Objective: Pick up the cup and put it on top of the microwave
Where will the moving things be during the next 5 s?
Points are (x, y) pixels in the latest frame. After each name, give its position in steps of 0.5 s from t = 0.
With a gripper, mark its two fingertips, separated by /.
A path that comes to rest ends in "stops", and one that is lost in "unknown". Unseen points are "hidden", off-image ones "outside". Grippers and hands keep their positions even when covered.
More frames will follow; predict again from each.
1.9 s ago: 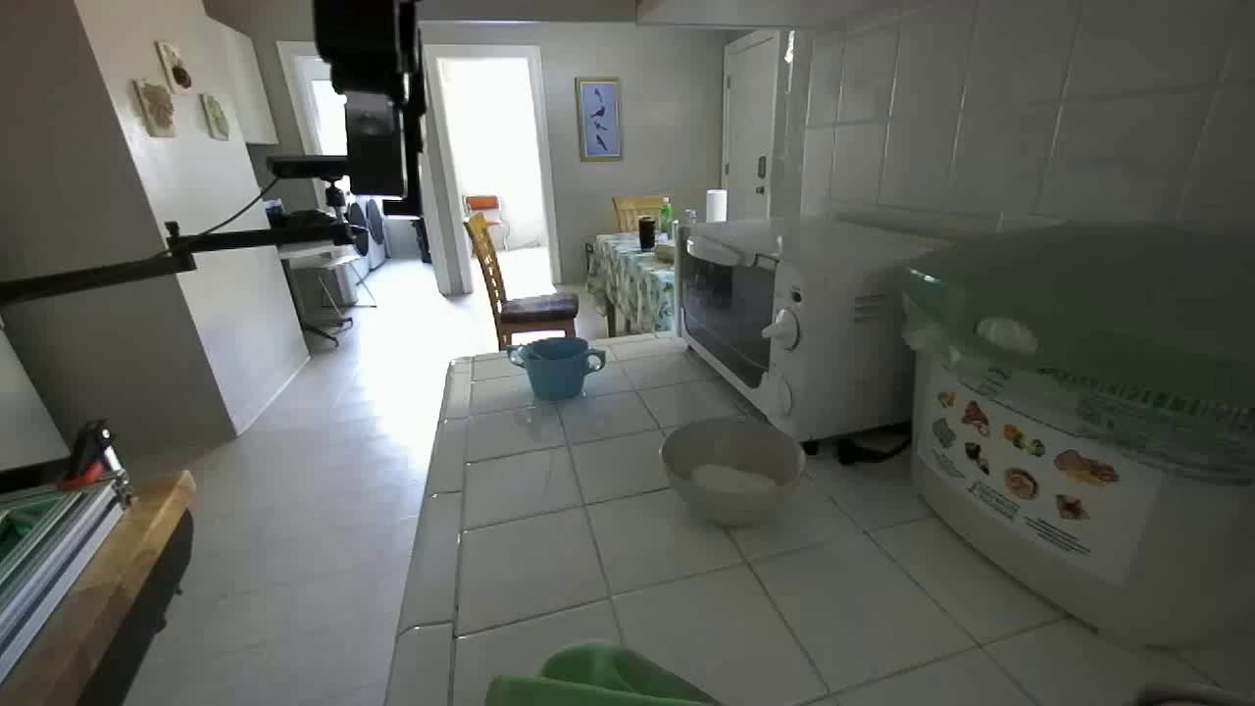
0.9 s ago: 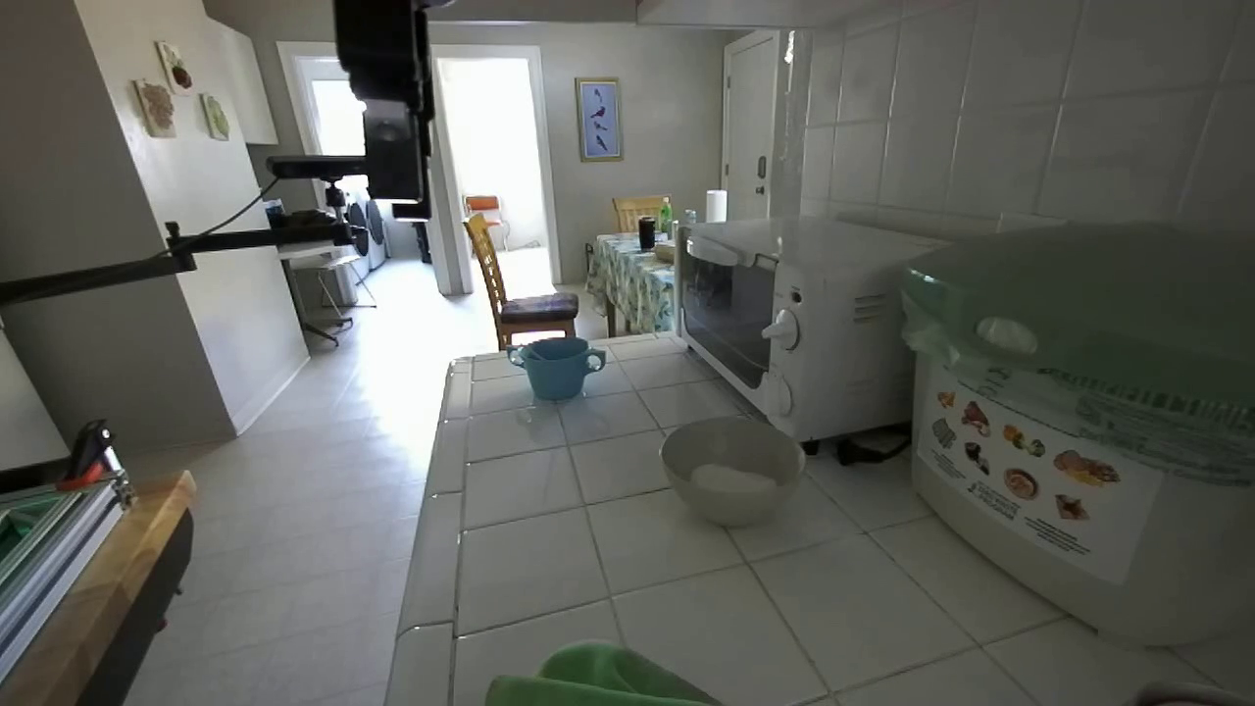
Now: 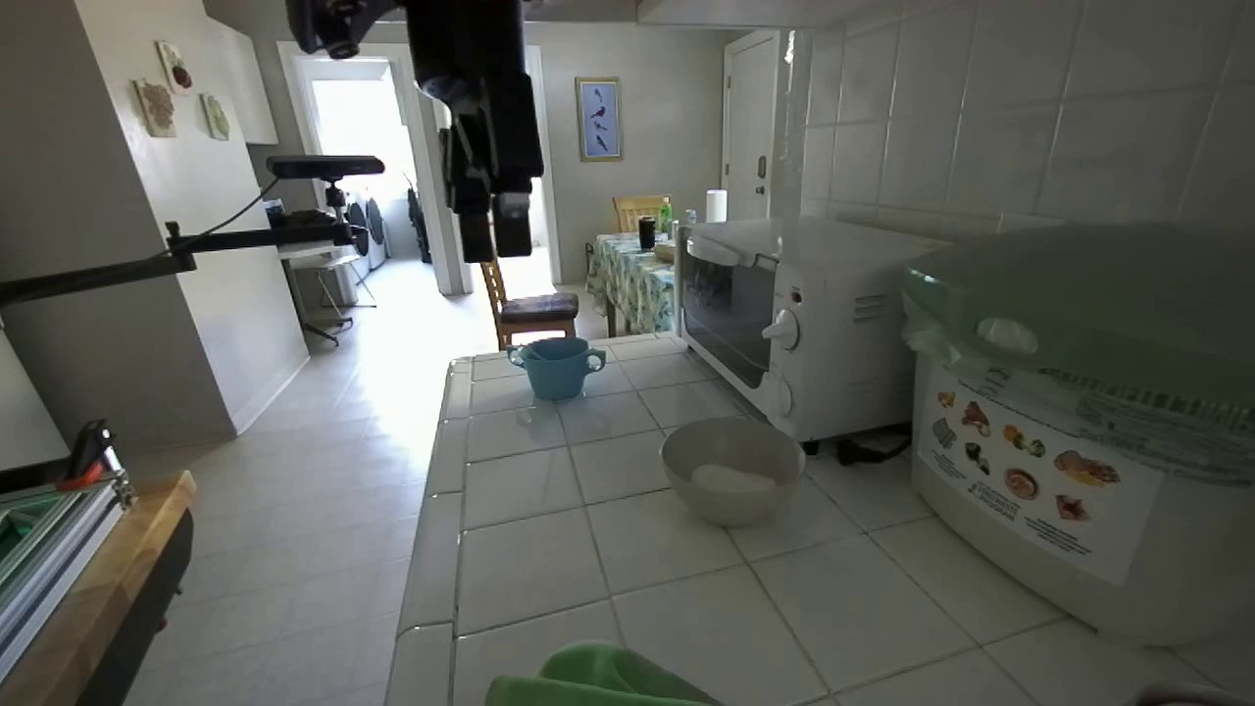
gripper: (515, 259)/(480, 265) (520, 274)/(492, 278) (521, 272)/(499, 276) (507, 286)/(518, 276) (493, 313)/(513, 294) (525, 348)/(544, 324) (539, 335)/(555, 314) (526, 332)/(543, 313) (511, 321)/(530, 303) (506, 329)/(526, 311) (499, 355)/(522, 333)

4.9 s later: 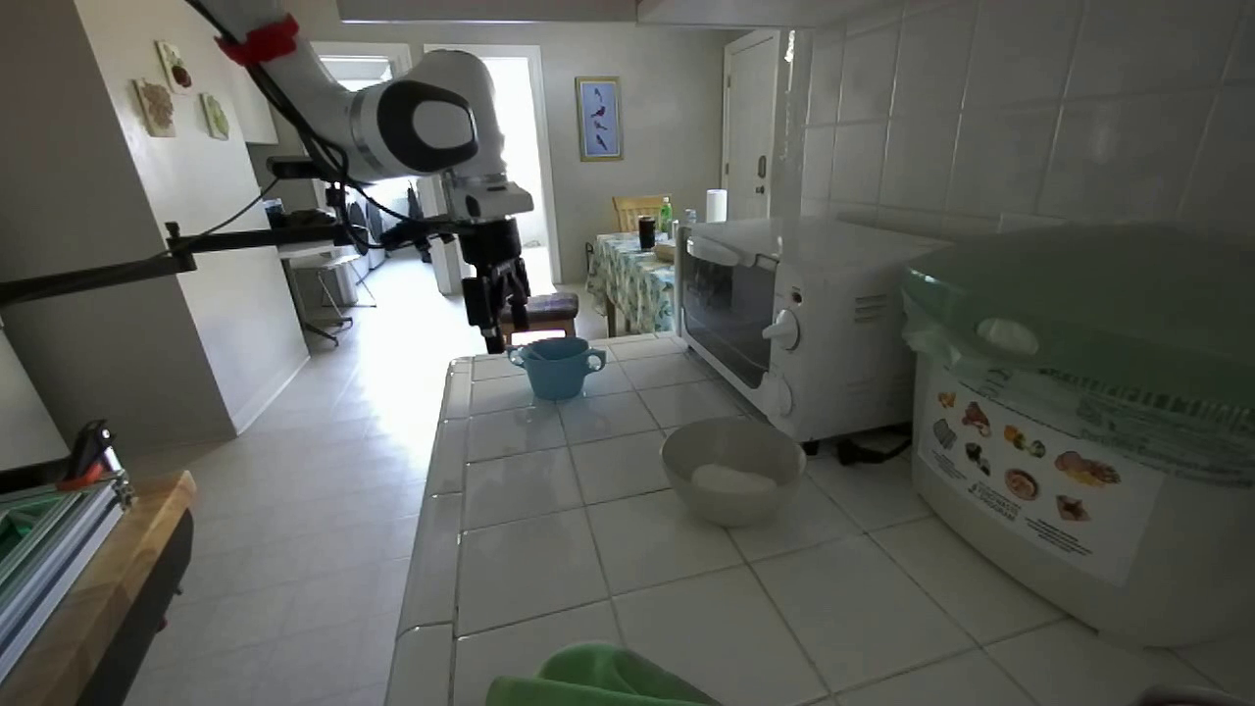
blue two-handled cup: (557, 367) (559, 365) (561, 365) (561, 365) (562, 365) (564, 363) (555, 363) (556, 345) (563, 318) (570, 290) (590, 260)
gripper: (498, 351)/(520, 331) (516, 362)/(541, 337) (506, 353)/(532, 328) (506, 369)/(538, 344) (518, 359)/(537, 345) (523, 358)/(528, 355) (512, 358)/(516, 355) (509, 338)/(513, 336) (511, 324)/(515, 322) (515, 285)/(519, 283) (533, 265)/(536, 264)

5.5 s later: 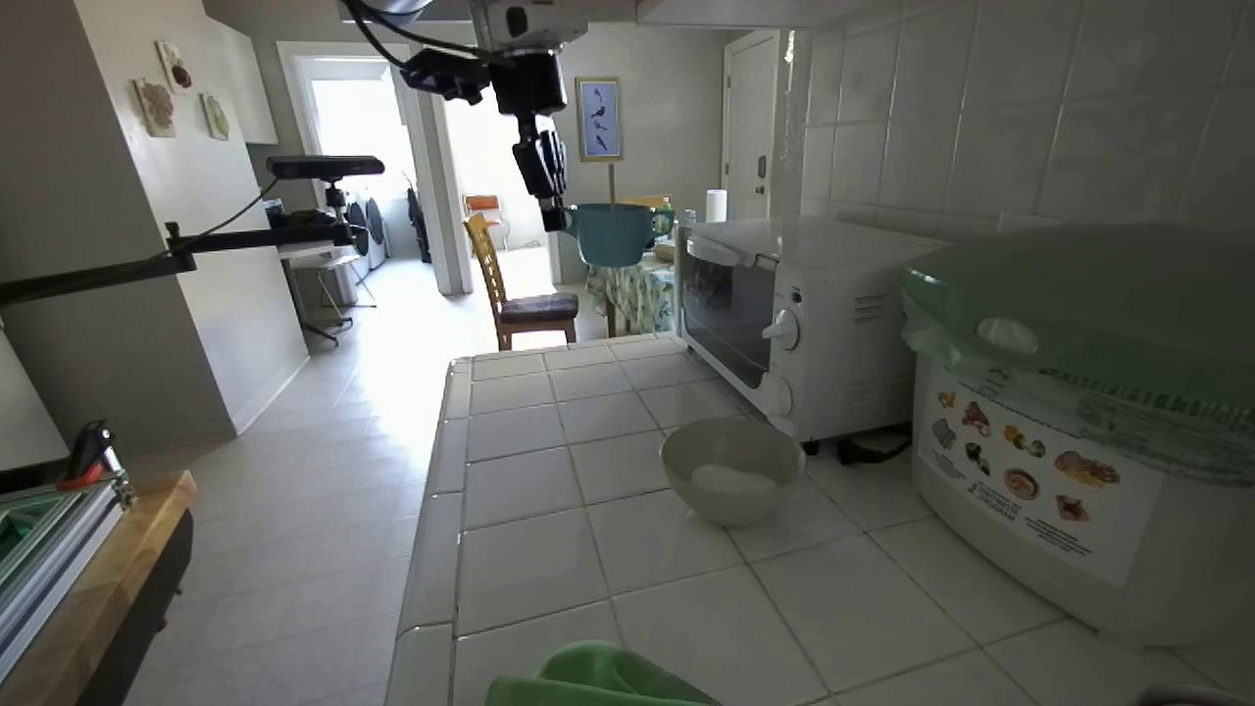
blue two-handled cup: (614, 231) (639, 186) (688, 178) (695, 182) (702, 186) (698, 183) (698, 184) (701, 186) (703, 188) (720, 185) (734, 185)
gripper: (556, 230)/(558, 228) (578, 184)/(580, 184) (627, 178)/(628, 178) (647, 186)/(647, 186) (644, 185)/(644, 185) (639, 181)/(638, 182) (630, 185)/(630, 185) (603, 202)/(603, 202) (638, 201)/(638, 201) (665, 188)/(664, 189) (681, 201)/(680, 200)

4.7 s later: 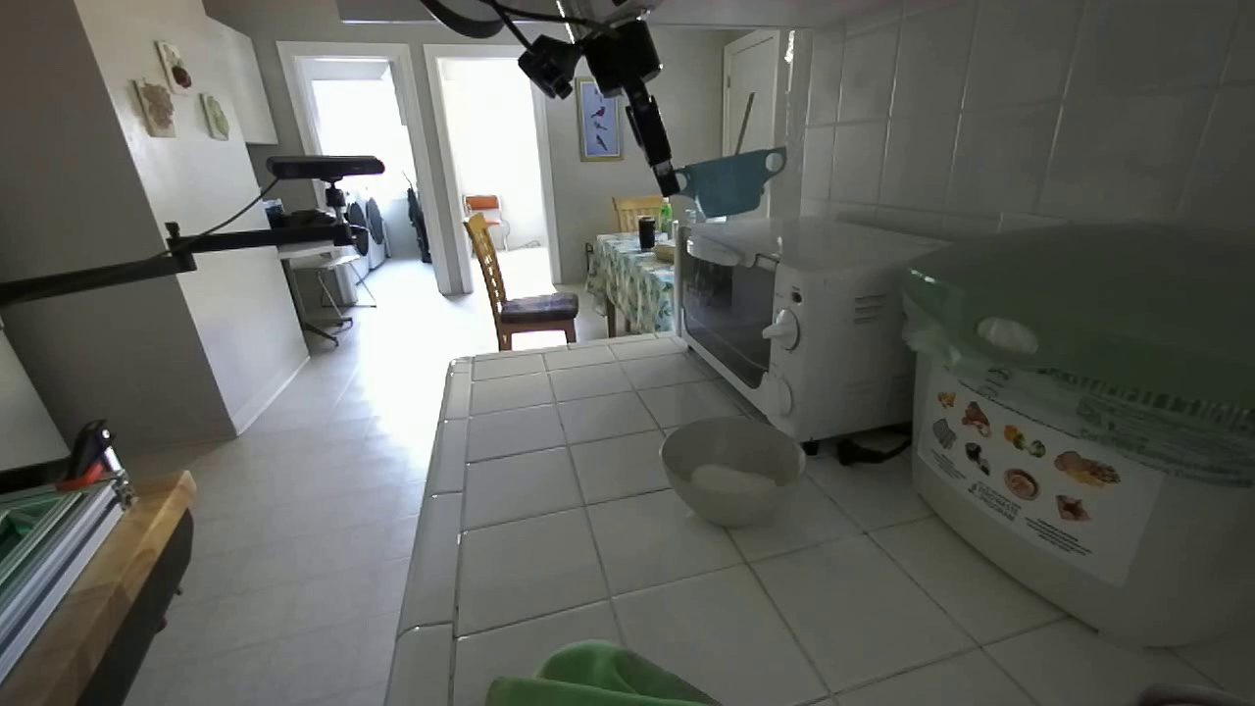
blue two-handled cup: (730, 182) (738, 188) (747, 193) (754, 189) (758, 202) (759, 208) stops
gripper: (673, 194)/(672, 194) (686, 204)/(685, 203) (687, 209)/(688, 207) (695, 194)/(695, 192) (696, 210)/(697, 208) (702, 215)/(703, 214) (702, 215)/(702, 214) (698, 215)/(702, 210) (687, 202)/(695, 196) (646, 169)/(659, 170) (588, 141)/(604, 148)

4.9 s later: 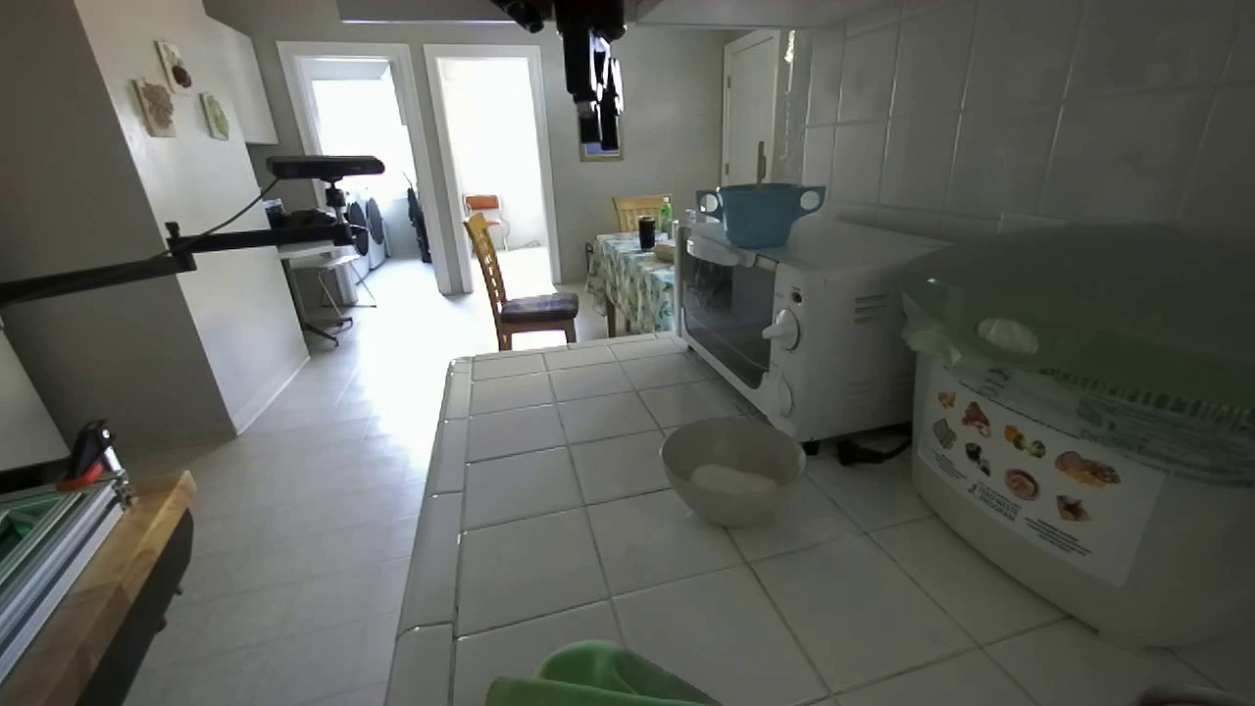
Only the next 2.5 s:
gripper: (593, 143)/(610, 150) (564, 111)/(576, 124) (501, 71)/(518, 91) (433, 80)/(463, 103) (375, 89)/(412, 112) (382, 80)/(413, 102)

